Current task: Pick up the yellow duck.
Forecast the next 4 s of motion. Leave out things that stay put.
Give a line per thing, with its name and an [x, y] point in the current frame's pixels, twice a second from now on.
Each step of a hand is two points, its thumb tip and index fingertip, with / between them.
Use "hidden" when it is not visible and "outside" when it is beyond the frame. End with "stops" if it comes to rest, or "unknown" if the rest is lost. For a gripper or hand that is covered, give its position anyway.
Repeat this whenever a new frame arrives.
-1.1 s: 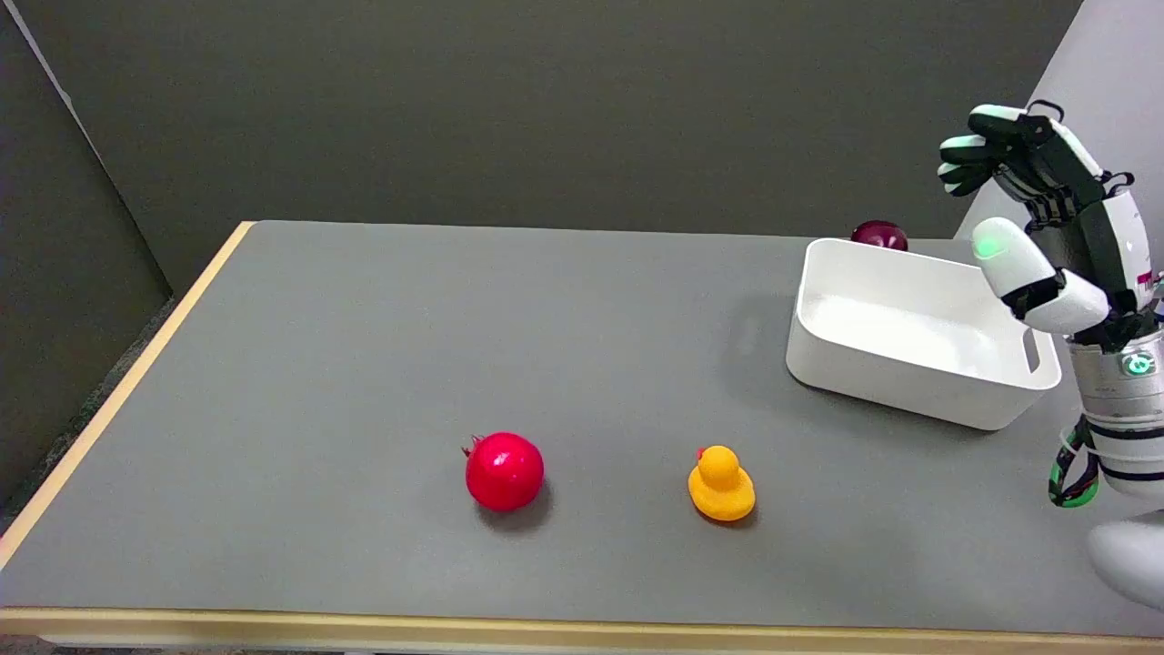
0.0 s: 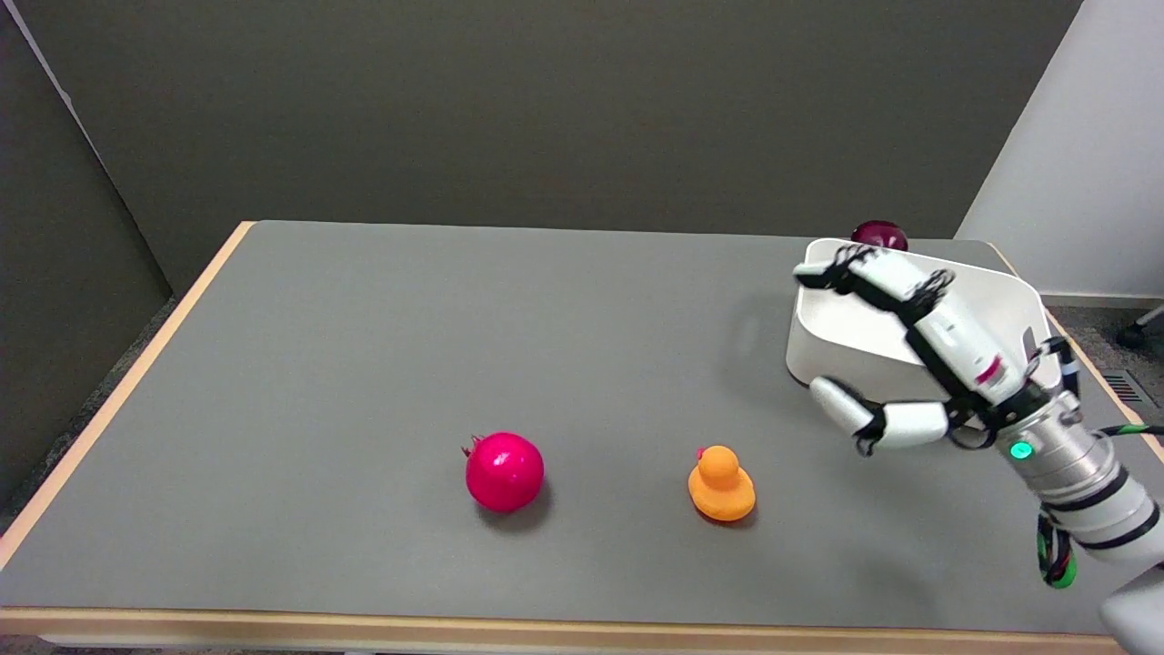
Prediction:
white five-fingered robot hand: [817, 386]/[798, 275] [761, 438]/[737, 320] [706, 489]/[675, 366] [692, 492]/[665, 382] [693, 499]/[667, 395] [698, 507]/[672, 408] [707, 509]/[680, 418] [706, 502]/[695, 445] [704, 494]/[703, 444]

